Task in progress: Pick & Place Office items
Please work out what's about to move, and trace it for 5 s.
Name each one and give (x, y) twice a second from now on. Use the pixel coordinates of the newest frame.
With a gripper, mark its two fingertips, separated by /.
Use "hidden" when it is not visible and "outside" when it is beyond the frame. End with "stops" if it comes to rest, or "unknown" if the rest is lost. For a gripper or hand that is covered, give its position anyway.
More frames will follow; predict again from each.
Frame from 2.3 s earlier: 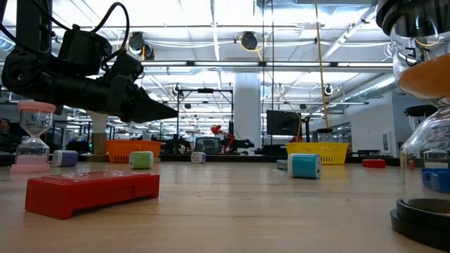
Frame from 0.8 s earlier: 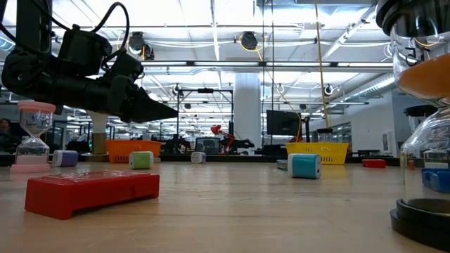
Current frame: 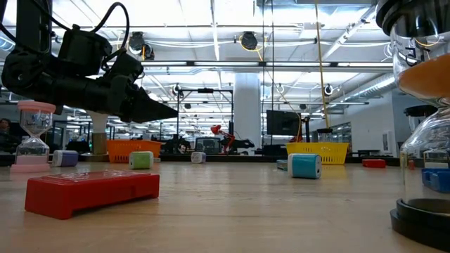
robot's left gripper: (178, 113)/(178, 112) (194, 96)/(194, 95) (204, 112)/(204, 112) (203, 114)/(204, 113) (193, 128)/(193, 128) (162, 114)/(162, 114) (146, 98)/(146, 98) (125, 93)/(125, 92) (96, 106)/(94, 104) (73, 111)/(44, 105) (40, 90)/outside
robot's right gripper: outside (359, 74)/(359, 74) (266, 62)/(266, 62) (269, 88)/(269, 88) (275, 97)/(275, 97) (275, 97)/(276, 97) (271, 91)/(271, 91) stops

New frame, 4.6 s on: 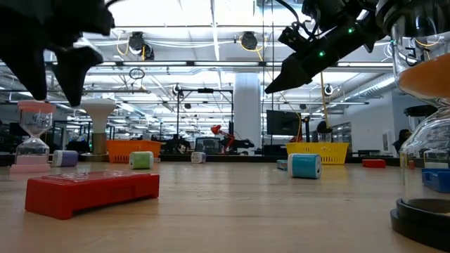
pink hourglass: (34, 137) (34, 137) (36, 137) (41, 136) (130, 103) (201, 110) (221, 131) (225, 138) (228, 143) stops
robot's left gripper: (75, 105)/(40, 98) (38, 91)/(3, 89) (41, 113)/(18, 116) (40, 123)/(23, 126) (140, 78)/(134, 76) (201, 113)/(197, 112) (220, 136)/(217, 136) (216, 117)/(211, 117) (198, 85)/(197, 84) (173, 67)/(172, 67) (166, 61)/(166, 60)
robot's right gripper: (271, 91)/(271, 91) (271, 91)/(271, 91) (271, 91)/(271, 91) (271, 91)/(271, 91) (271, 91)/(271, 91) (271, 91)/(271, 91) (271, 91)/(271, 91) (271, 91)/(271, 91) (271, 91)/(271, 91) (270, 88)/(270, 88) (265, 81)/(265, 81)

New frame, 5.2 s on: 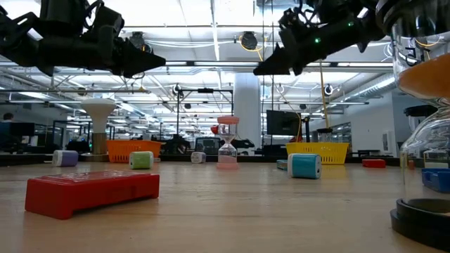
pink hourglass: (228, 143) (228, 143) (228, 143) (228, 143) (228, 143) (228, 143) (257, 112) (293, 106) (301, 133) (301, 141) (302, 144)
robot's right gripper: (259, 73)/(259, 73) (262, 85)/(263, 86) (244, 100)/(250, 103) (233, 110)/(242, 114) (231, 124)/(239, 126) (230, 129)/(236, 129) (247, 90)/(253, 92) (293, 96)/(302, 95) (296, 122)/(305, 121) (296, 129)/(305, 127) (299, 134)/(308, 132)

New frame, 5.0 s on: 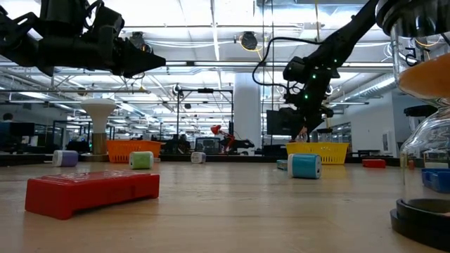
red stapler: (374, 163) (374, 163) (374, 163) (374, 163) (374, 163) (374, 163) (374, 163) (374, 163) (376, 163) (330, 141) (293, 143)
robot's left gripper: (166, 61)/(166, 60) (166, 61)/(166, 60) (166, 61)/(166, 60) (166, 61)/(166, 60) (166, 60)/(166, 59) (166, 59)/(166, 57) (166, 59)/(166, 57) (166, 68)/(166, 68) stops
robot's right gripper: (299, 134)/(308, 132) (299, 130)/(309, 127) (298, 93)/(306, 93) (315, 99)/(315, 99) (315, 103)/(315, 103) (354, 122)/(356, 121) (364, 135)/(377, 132) (364, 150)/(384, 149) (373, 155)/(387, 153) (332, 140)/(342, 142) (271, 134)/(278, 136)

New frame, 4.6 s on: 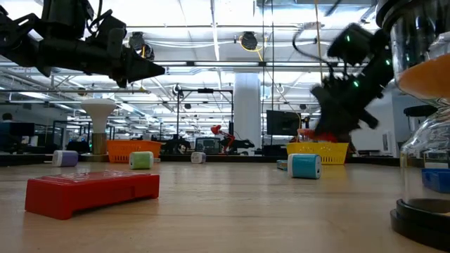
red stapler: (318, 136) (287, 145) (256, 155) (225, 164) (225, 164) (225, 164) (225, 164) (225, 164) (225, 164) (201, 163) (187, 163)
robot's left gripper: (166, 70)/(166, 70) (166, 70)/(166, 70) (165, 71)/(165, 71) (165, 72)/(165, 72) (165, 76)/(165, 75) (188, 88)/(188, 88) (214, 126)/(213, 126) (231, 146)/(231, 148) (225, 162)/(224, 167) (193, 161)/(195, 164) (185, 162)/(189, 165)
robot's right gripper: (317, 129)/(325, 132) (259, 139)/(266, 141) (241, 161)/(246, 160) (235, 159)/(238, 157) (240, 121)/(242, 121) (276, 98)/(276, 98) (289, 94)/(289, 95) stops

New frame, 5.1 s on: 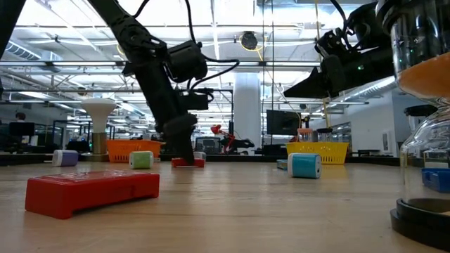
red stapler: (188, 163) (188, 163) (169, 130) hidden hidden hidden hidden hidden hidden hidden hidden
robot's left gripper: (188, 160)/(193, 163) (187, 161)/(190, 165) (168, 127)/(171, 130) (140, 119)/(140, 121) (137, 135)/(135, 137) (132, 149)/(129, 151) (135, 147)/(132, 151) (140, 144)/(138, 146) (130, 143)/(130, 143) (140, 143)/(140, 143) (155, 148)/(155, 148)

